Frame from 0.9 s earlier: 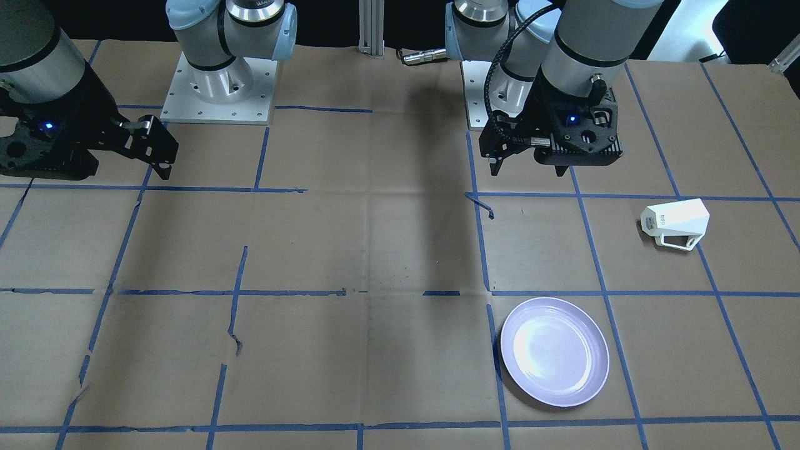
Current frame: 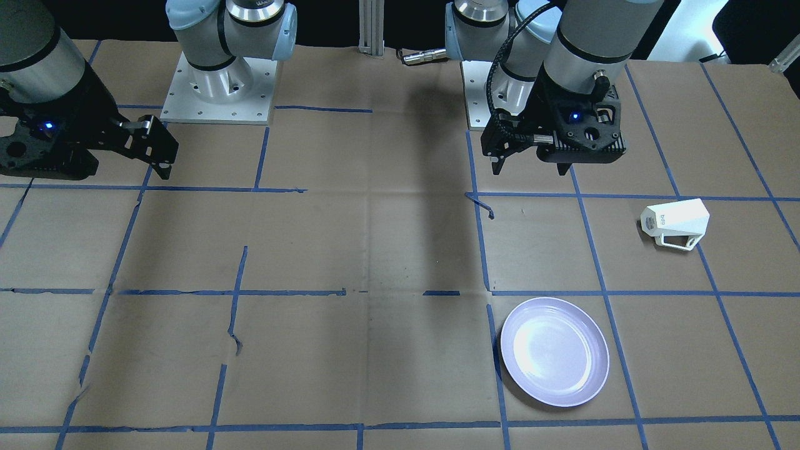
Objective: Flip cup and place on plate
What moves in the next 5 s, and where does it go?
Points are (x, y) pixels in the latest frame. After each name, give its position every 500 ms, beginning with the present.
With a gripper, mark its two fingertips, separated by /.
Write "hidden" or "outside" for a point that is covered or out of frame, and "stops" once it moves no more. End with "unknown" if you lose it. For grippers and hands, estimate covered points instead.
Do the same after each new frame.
white faceted cup with handle: (675, 224) (675, 224) (675, 224) (675, 224) (675, 224) (675, 224) (675, 224) (675, 224) (675, 224) (687, 214) (717, 191)
robot's left gripper: (570, 172)/(510, 173) (659, 172)/(600, 172) (780, 156)/(725, 150) outside/(778, 128) outside/(772, 142) (746, 190)/(735, 171) (712, 217)/(711, 195) (690, 220)/(698, 197) (682, 219)/(691, 201) (684, 212)/(685, 210) (717, 189)/(718, 188)

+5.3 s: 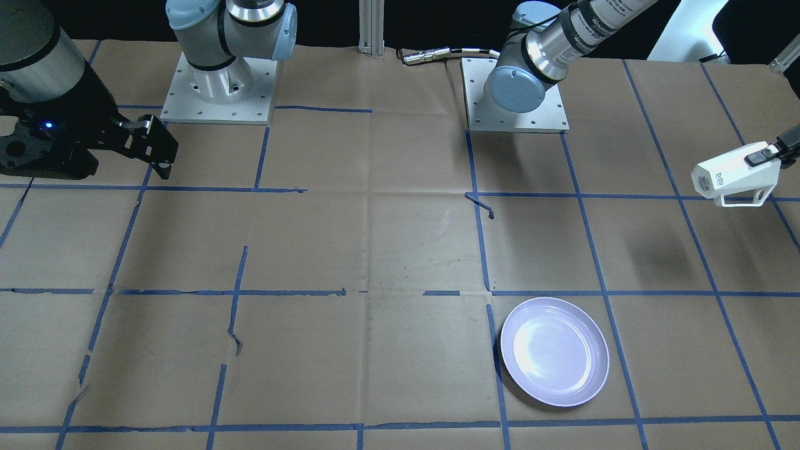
white faceted cup with handle: (736, 175) (724, 184) (670, 235) (629, 274) hidden hidden (566, 360) stops
robot's left gripper: (745, 164)/(746, 163) (743, 170)/(743, 169) (688, 224)/(687, 223) (586, 268)/(583, 268) (560, 316)/(558, 315) (550, 350)/(548, 349) (553, 357)/(540, 354) (593, 326)/(541, 317) (573, 250)/(514, 250) (541, 180)/(481, 180) (542, 161)/(483, 161)

